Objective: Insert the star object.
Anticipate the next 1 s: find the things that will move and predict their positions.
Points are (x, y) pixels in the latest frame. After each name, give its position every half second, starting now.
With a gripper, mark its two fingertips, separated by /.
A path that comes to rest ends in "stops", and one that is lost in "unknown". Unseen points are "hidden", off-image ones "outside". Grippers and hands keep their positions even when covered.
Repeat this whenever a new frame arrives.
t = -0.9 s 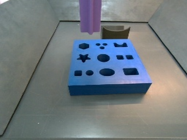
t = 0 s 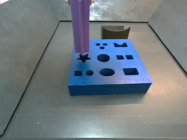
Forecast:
purple star peg: (81, 24) (83, 35) (84, 43)
robot gripper: (72, 4)/(89, 4) (74, 15)/(90, 16) (77, 24)/(91, 25)

